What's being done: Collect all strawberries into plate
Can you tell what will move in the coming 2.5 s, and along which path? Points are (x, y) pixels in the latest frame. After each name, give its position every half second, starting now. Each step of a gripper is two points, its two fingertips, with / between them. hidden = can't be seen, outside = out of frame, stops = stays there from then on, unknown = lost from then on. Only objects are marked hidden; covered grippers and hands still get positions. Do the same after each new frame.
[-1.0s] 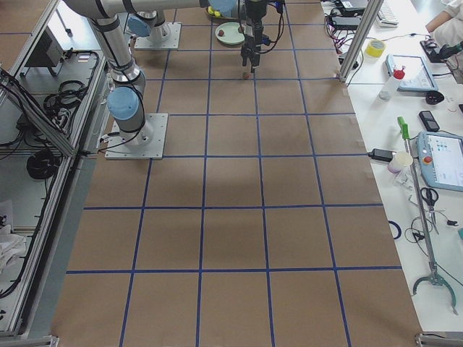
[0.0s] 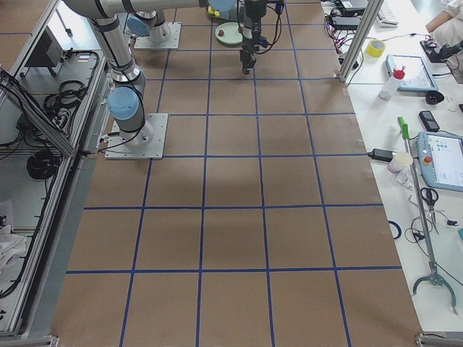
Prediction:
red strawberry: (245, 75) hidden hidden hidden hidden (244, 34)
robot's left gripper: (245, 70)/(247, 72) (249, 46)/(252, 49) (241, 29)/(242, 32) (236, 29)/(237, 33) (240, 15)/(243, 25) outside/(252, 6)
robot's right gripper: (257, 39)/(257, 51) (257, 46)/(257, 46) (257, 45)/(257, 45) (256, 45)/(256, 47) (256, 36)/(257, 49) (256, 28)/(259, 43)

